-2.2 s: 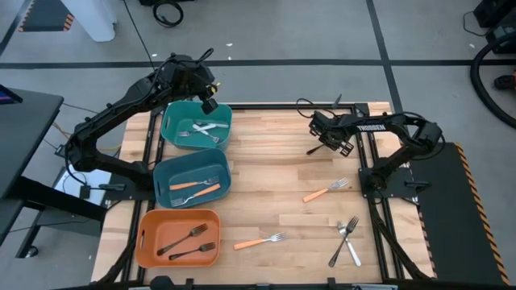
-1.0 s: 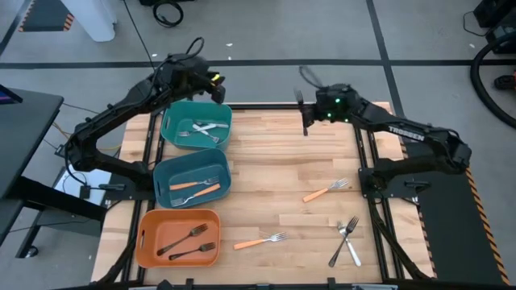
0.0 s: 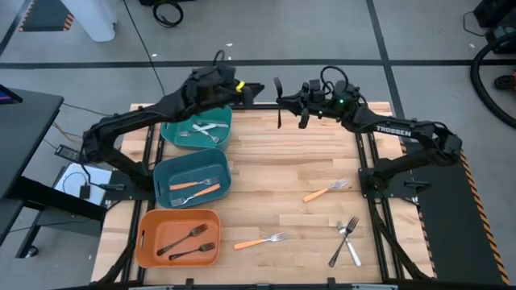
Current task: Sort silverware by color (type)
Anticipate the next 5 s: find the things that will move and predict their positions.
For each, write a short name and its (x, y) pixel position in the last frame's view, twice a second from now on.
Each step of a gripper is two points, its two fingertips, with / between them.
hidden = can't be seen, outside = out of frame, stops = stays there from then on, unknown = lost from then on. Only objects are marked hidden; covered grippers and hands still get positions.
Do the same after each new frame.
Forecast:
dark metal fork: (279, 102) (274, 107) (272, 114) (267, 114) (219, 150) (171, 201) (174, 237) (178, 246) stops
robot's left gripper: (260, 85)/(264, 86) (270, 98)/(274, 99) (271, 98)/(272, 99) (270, 103)/(270, 103) (235, 143)/(235, 143) (186, 210)/(186, 211) (188, 227)/(188, 228) (190, 228)/(189, 233) (195, 205)/(196, 209) (225, 185)/(226, 190) (228, 173)/(230, 178)
robot's right gripper: (277, 99)/(277, 98) (272, 104)/(272, 103) (269, 111)/(269, 111) (269, 114)/(269, 112) (275, 115)/(274, 112) (274, 107)/(274, 105) (269, 127)/(268, 125) (268, 138)/(267, 136) (270, 179)/(270, 175) (269, 219)/(268, 214) (267, 239)/(265, 233)

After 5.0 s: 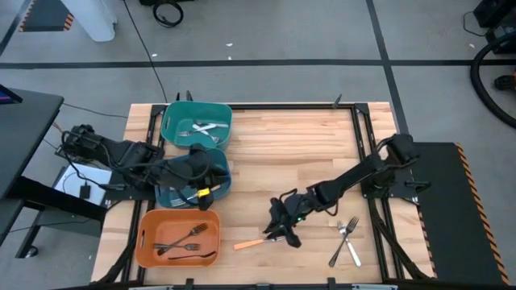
orange-handled fork: (260, 241) (260, 241) (260, 244) (261, 239) (266, 235) (271, 207) (275, 159) (276, 119) (276, 110) stops
robot's left gripper: (228, 173)/(230, 178) (229, 173)/(230, 177) (227, 173)/(229, 178) (225, 173)/(227, 178) (225, 173)/(226, 178) (226, 165)/(228, 169) (230, 145)/(233, 149) (246, 116)/(249, 118) (266, 101)/(268, 102) (271, 101)/(273, 103) (274, 107)/(275, 109)
robot's right gripper: (267, 239)/(265, 233) (266, 243)/(264, 238) (265, 246)/(263, 241) (268, 236)/(268, 232) (272, 234)/(272, 233) (277, 210)/(277, 210) (281, 167)/(281, 167) (283, 121)/(283, 121) (282, 108)/(282, 108) (280, 111)/(280, 111) (279, 113)/(279, 113)

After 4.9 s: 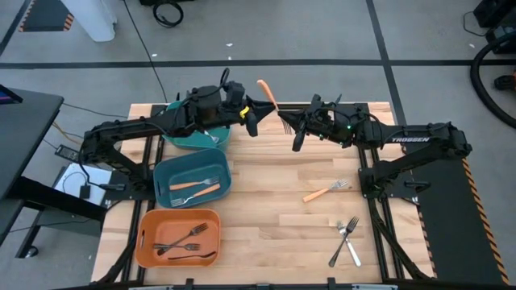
orange-handled fork: (276, 106) (277, 107) (278, 109) (278, 111) (268, 120) (242, 135) (217, 149) (197, 163) (200, 172) (203, 182) (205, 185)
robot's left gripper: (273, 104)/(275, 107) (272, 104)/(273, 106) (275, 107)/(275, 110) (275, 107)/(275, 110) (275, 108)/(275, 109) (273, 113)/(274, 115) (222, 142)/(222, 144) (194, 163)/(195, 165) (190, 172)/(191, 175) (208, 160)/(210, 164) (224, 148)/(226, 152)
robot's right gripper: (279, 113)/(279, 113) (290, 105)/(290, 105) (283, 113)/(283, 113) (282, 119)/(282, 119) (278, 124)/(278, 124) (278, 125)/(278, 122) (277, 129)/(278, 125) (278, 127)/(278, 123) (278, 127)/(278, 122) (289, 151)/(291, 146) (318, 178)/(319, 172)

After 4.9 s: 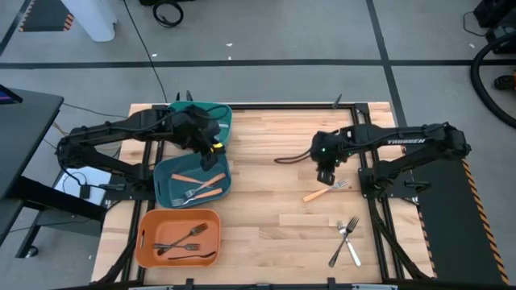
dark metal fork: (343, 242) (343, 242) (343, 242) (343, 242) (343, 242) (343, 242) (343, 242) (343, 241) (341, 238) (336, 236) (321, 224)
robot's left gripper: (224, 148)/(225, 152) (224, 148)/(226, 152) (225, 155)/(226, 159) (225, 159)/(226, 164) stops
robot's right gripper: (316, 170)/(317, 165) (327, 200)/(331, 197) (336, 216)/(342, 214) (346, 235)/(351, 231) (341, 249)/(346, 245) (343, 248)/(341, 241) (347, 248)/(344, 241) (347, 243)/(344, 236) (346, 239)/(346, 238) (342, 241)/(342, 240) (326, 230)/(326, 229)

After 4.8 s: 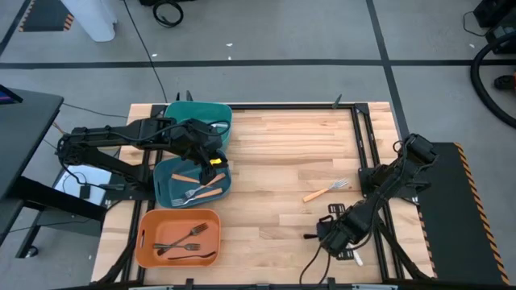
dark metal fork: (331, 234) (307, 209) (284, 182) (265, 148) (259, 117) (256, 104) (253, 106) (253, 106) (244, 110) (210, 152) (170, 202)
robot's left gripper: (227, 161)/(228, 165) (227, 158)/(228, 162) (226, 147)/(228, 151) (227, 139)/(231, 145) (242, 121)/(247, 125) (244, 95)/(250, 99) (241, 87)/(247, 90) (252, 92)/(252, 92) (247, 97)/(247, 97) (231, 142)/(231, 142) (183, 208)/(183, 208)
robot's right gripper: (336, 237)/(336, 236) (310, 214)/(310, 213) (288, 183)/(288, 183) (268, 150)/(268, 149) (262, 115)/(262, 114) (259, 100)/(259, 100) (256, 105)/(257, 105) (256, 106)/(257, 106) (254, 109)/(255, 106) (253, 128)/(255, 122) (256, 146)/(258, 141)

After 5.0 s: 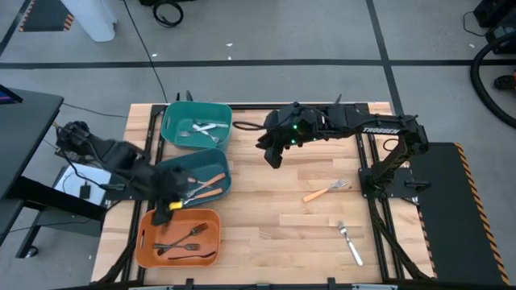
dark metal fork: (170, 202) (169, 231) (175, 237) (178, 240) (177, 244) stops
orange-handled fork: (326, 190) (326, 190) (326, 190) (326, 190) (326, 190) (326, 190) (326, 190) (325, 187) (319, 180) (301, 166) (268, 140)
robot's left gripper: (183, 208)/(183, 208) (179, 221)/(179, 221) (190, 222)/(190, 223) (193, 221)/(193, 227) (197, 205)/(197, 211) (199, 185)/(200, 190) (201, 179)/(202, 184) (203, 170)/(204, 176) (203, 168)/(204, 173) (209, 168)/(210, 173) (237, 140)/(240, 144)
robot's right gripper: (256, 146)/(258, 141) (258, 170)/(260, 165) (262, 189)/(263, 183) (276, 194)/(278, 188) (304, 182)/(306, 176) (319, 191)/(318, 185) (329, 194)/(327, 188) (329, 195)/(328, 189) (326, 192)/(326, 191) (306, 188)/(307, 186) (266, 140)/(266, 139)

